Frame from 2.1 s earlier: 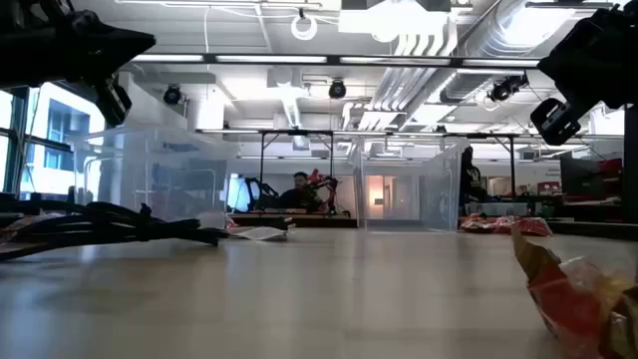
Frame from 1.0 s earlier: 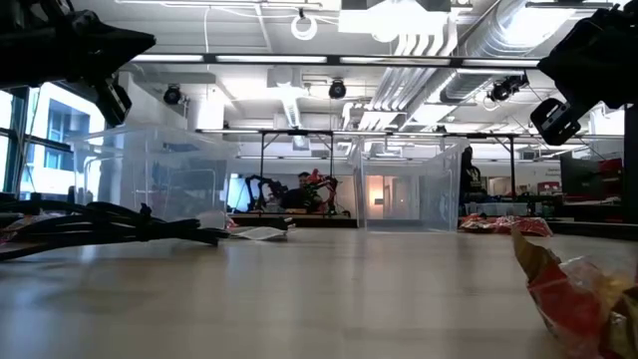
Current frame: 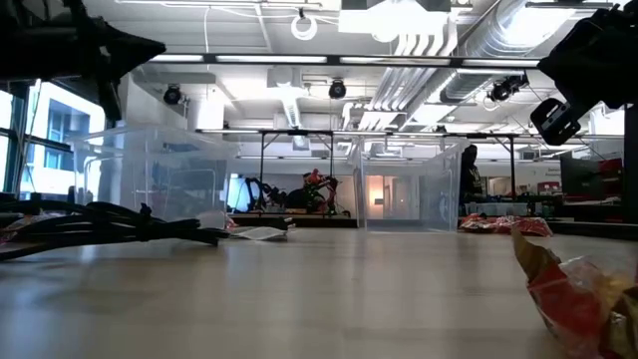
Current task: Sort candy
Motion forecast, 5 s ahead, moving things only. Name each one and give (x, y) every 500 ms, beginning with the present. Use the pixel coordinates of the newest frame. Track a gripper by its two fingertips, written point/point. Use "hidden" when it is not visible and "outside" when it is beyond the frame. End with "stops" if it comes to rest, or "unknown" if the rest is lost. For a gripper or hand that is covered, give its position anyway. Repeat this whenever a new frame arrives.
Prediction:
robot's left gripper: (166, 50)/(166, 50) outside outside (222, 1)/outside (206, 68)/(208, 67) (251, 85)/(251, 85) (253, 128)/(253, 128) (234, 155)/(234, 155) (203, 119)/(203, 119) (177, 115)/(177, 115) (171, 158)/(171, 158)
robot's right gripper: (540, 69)/(540, 69) (531, 73)/(531, 73) (497, 48)/(497, 48) (467, 18)/(467, 18) (382, 6)/(382, 6) (365, 52)/(365, 52) (362, 71)/(362, 71) stops

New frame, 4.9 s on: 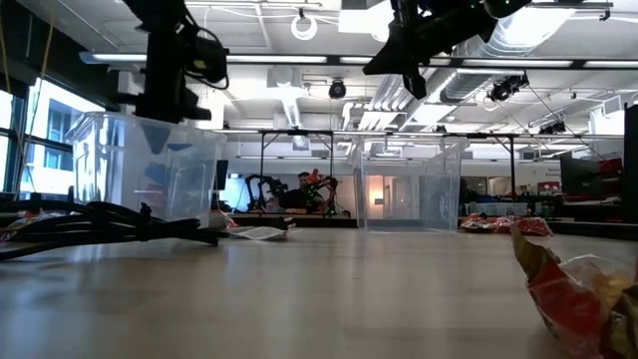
clear plastic bin: (148, 177) (165, 178) (224, 178) (242, 178) (242, 178) (284, 180) (325, 182) (329, 182) (329, 182) (337, 182) (337, 182)
clear plastic bin: (409, 184) (409, 184) (409, 184) (409, 184) (409, 184) (420, 184) (431, 184) (434, 184) (434, 184) (443, 184) (443, 184)
bundled black power cord: (128, 227) (128, 227) (130, 227) (130, 227) (130, 227) (141, 228) (152, 229) stops
robot's left gripper: (159, 153)/(159, 153) (215, 179)/(215, 179) (293, 146)/(293, 146) (328, 119)/(328, 119) (181, 118)/(181, 118) (171, 149)/(171, 149) (253, 157)/(253, 157) (239, 152)/(239, 152) (239, 178)/(239, 178) (248, 189)/(248, 189) (246, 157)/(246, 157)
robot's right gripper: (364, 73)/(364, 73) (364, 73)/(364, 73) (363, 74)/(363, 74) (363, 72)/(363, 72) (363, 73)/(363, 73) (363, 73)/(363, 73) (390, 88)/(390, 88) (473, 111)/(474, 111) (491, 148)/(508, 153) (472, 159)/(491, 164) (475, 182)/(490, 186)

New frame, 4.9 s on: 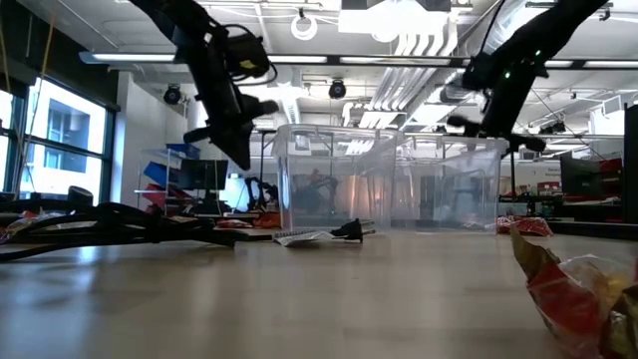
clear plastic bin: hidden hidden hidden hidden hidden hidden hidden (511, 111) (337, 66) (213, 68) (217, 116)
robot's left gripper: (247, 167)/(247, 167) (243, 119)/(243, 119) (250, 113)/(250, 113) (255, 109)/(255, 109) (255, 109)/(255, 109) (256, 108)/(256, 108) (255, 104)/(255, 104) outside outside outside (184, 20)/(196, 8)
robot's right gripper: (471, 171)/(488, 176) (456, 151)/(467, 157) (455, 84)/(456, 86) outside/(557, 11) outside outside outside outside outside outside (235, 51)/(236, 55)

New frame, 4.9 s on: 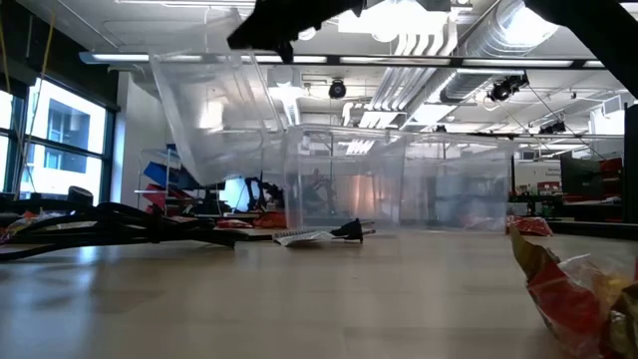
clear plastic bin: (217, 108) (215, 152) (204, 147) (203, 162) (188, 171) (184, 173) (186, 171) (187, 170) (200, 167) (206, 171) (207, 175)
robot's left gripper: outside (173, 105)/(188, 99) (148, 108)/(164, 102) (109, 113)/(128, 107) (132, 81)/(150, 74) (157, 135)/(158, 136) (133, 161)/(133, 161) (113, 170)/(113, 170) (136, 158)/(136, 158) (173, 118)/(173, 118) (184, 129)/(184, 129)
robot's right gripper: (232, 42)/(233, 44) (240, 80)/(243, 85) (224, 57)/(229, 67) (221, 45)/(226, 55) (241, 51)/(245, 61) (260, 47)/(262, 54) (323, 44)/(323, 44) (286, 101)/(286, 101) (271, 141)/(271, 141) (294, 115)/(294, 115) (308, 106)/(308, 106)

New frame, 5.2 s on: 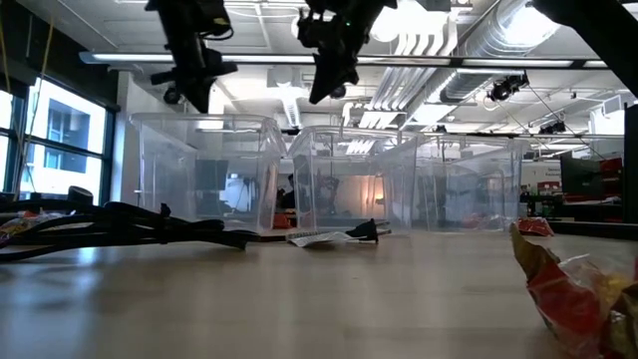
red candy packet: (229, 223) (229, 223) (229, 223) (229, 223) (229, 223) (229, 223) (218, 212) (218, 179) (238, 147) (244, 186) (242, 221)
robot's left gripper: (207, 115)/(207, 115) (213, 132)/(221, 131) (193, 158)/(213, 157) (191, 189)/(211, 186) (172, 200)/(193, 198) (166, 229)/(188, 230) (177, 224)/(178, 224) (183, 151)/(183, 151) (238, 118)/(238, 118) (238, 120)/(251, 114) (246, 134)/(263, 130)
robot's right gripper: (313, 102)/(313, 102) (339, 102)/(339, 102) (349, 101)/(349, 101) (345, 98)/(345, 98) (343, 95)/(343, 95) stops

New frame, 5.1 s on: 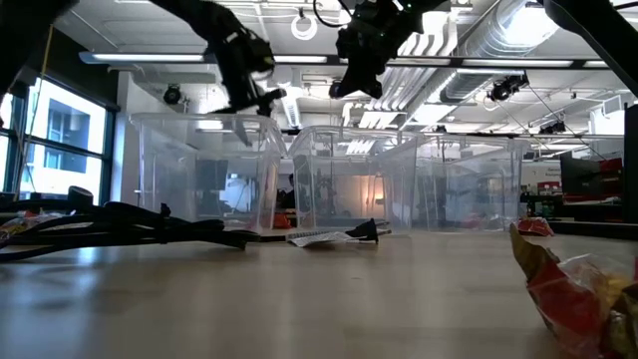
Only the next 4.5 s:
clear plastic bin: (354, 181) (354, 181) (354, 181) (354, 181) (354, 181) (354, 181) (354, 181) (353, 177) (351, 168) (349, 158)
red candy packet: (242, 221) (242, 221) (242, 221) (241, 204) (240, 186) (256, 134) (335, 143) (356, 212) (363, 207) (370, 202)
robot's left gripper: (249, 147)/(267, 142) (233, 189)/(253, 187) (223, 214)/(245, 215) (222, 225)/(243, 228) (233, 216)/(235, 217) (264, 131)/(265, 130) (338, 109)/(343, 106) (299, 119)/(316, 113) (270, 188)/(287, 181) (267, 209)/(285, 204)
robot's right gripper: (339, 95)/(339, 95) (339, 95)/(339, 95) (339, 95)/(339, 95) (340, 95)/(340, 95) (340, 95)/(340, 95) (347, 83)/(347, 83) (356, 64)/(356, 64) stops

